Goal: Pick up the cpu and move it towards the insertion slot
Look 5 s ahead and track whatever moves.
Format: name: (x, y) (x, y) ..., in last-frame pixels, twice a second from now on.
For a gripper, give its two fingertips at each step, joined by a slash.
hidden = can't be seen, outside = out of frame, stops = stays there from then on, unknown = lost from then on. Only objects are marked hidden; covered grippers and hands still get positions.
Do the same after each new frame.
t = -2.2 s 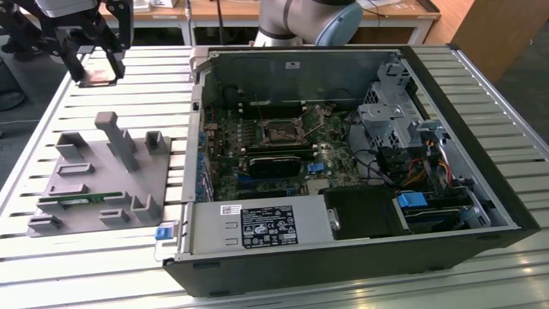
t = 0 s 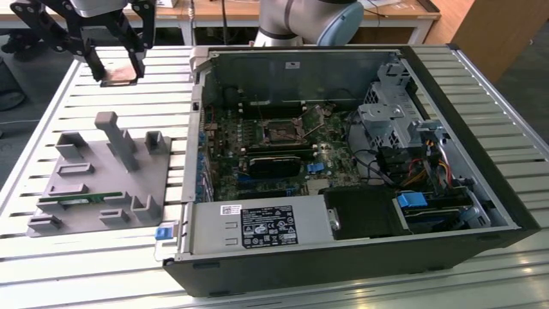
square silver CPU: (119, 75) (124, 74) (129, 74) (134, 73) (140, 73) (146, 73) (151, 73) (157, 73) (162, 73) (168, 73) (174, 72)
black two-finger gripper: (100, 76)/(140, 74) (105, 76)/(145, 74) (110, 76)/(150, 74) (116, 76)/(155, 74) (121, 76)/(160, 73) (127, 76)/(166, 73) (132, 76)/(171, 73) (138, 76)/(176, 73) (143, 76)/(182, 73) (149, 76)/(187, 73) (156, 76)/(194, 73)

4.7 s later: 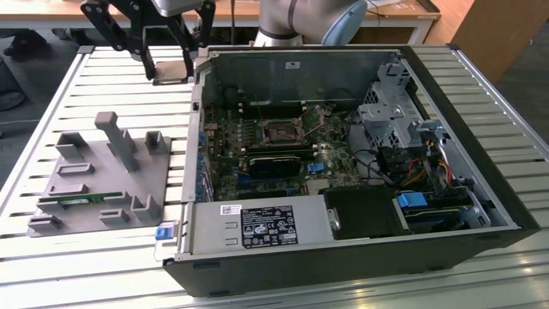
square silver CPU: (170, 72) (177, 72) (184, 72) (192, 71) (198, 69) (203, 66) (211, 64) (219, 61) (227, 59) (233, 57) (239, 55)
black two-finger gripper: (152, 76)/(190, 73) (159, 76)/(196, 73) (166, 75)/(203, 73) (174, 74)/(211, 71) (180, 72)/(217, 70) (185, 70)/(222, 67) (193, 67)/(230, 65) (202, 65)/(238, 62) (210, 62)/(246, 60) (216, 60)/(251, 58) (222, 58)/(257, 56)

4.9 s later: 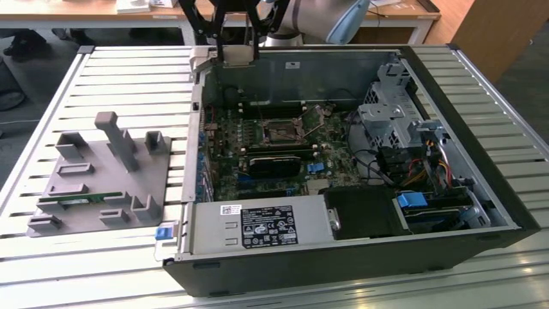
square silver CPU: (238, 56) (243, 54) (248, 52) (253, 50) (256, 49) (258, 47) (261, 46) (265, 45) (268, 45) (272, 45) (276, 45)
black two-finger gripper: (221, 58)/(256, 57) (226, 57)/(261, 55) (231, 55)/(266, 53) (236, 53)/(271, 51) (238, 51)/(273, 50) (241, 50)/(276, 48) (244, 48)/(278, 47) (247, 48)/(282, 47) (251, 48)/(285, 47) (255, 48)/(289, 47) (259, 47)/(293, 47)

